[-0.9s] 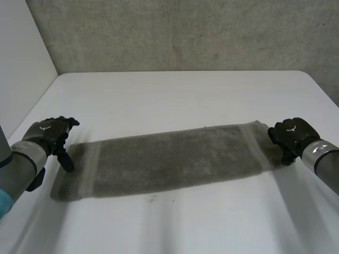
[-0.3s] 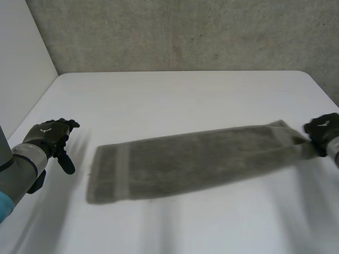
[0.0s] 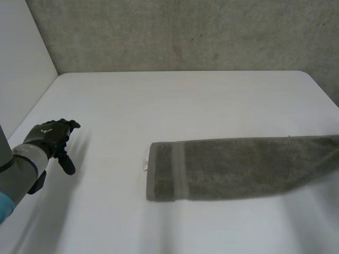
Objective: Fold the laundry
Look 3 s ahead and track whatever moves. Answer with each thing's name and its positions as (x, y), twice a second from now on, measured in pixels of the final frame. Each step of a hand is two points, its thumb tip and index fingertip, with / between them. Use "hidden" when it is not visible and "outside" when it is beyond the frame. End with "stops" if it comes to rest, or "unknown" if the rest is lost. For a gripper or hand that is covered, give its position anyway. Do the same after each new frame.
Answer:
gray towel: (251, 167) (204, 168) (204, 168) (199, 165) (194, 165) (188, 167) (182, 170)
left robot hand: (71, 173)/(79, 126) (74, 175)/(82, 128) (131, 166)/(147, 113) (141, 179)/(155, 126) (141, 173)/(152, 119) (134, 155)/(141, 99) (127, 136)/(130, 78)
right robot hand: outside (172, 185)/(152, 163) (226, 158)/(209, 110) (246, 152)/(229, 116) (252, 142)/(238, 107) (250, 130)/(239, 87) (247, 118)/(240, 68)

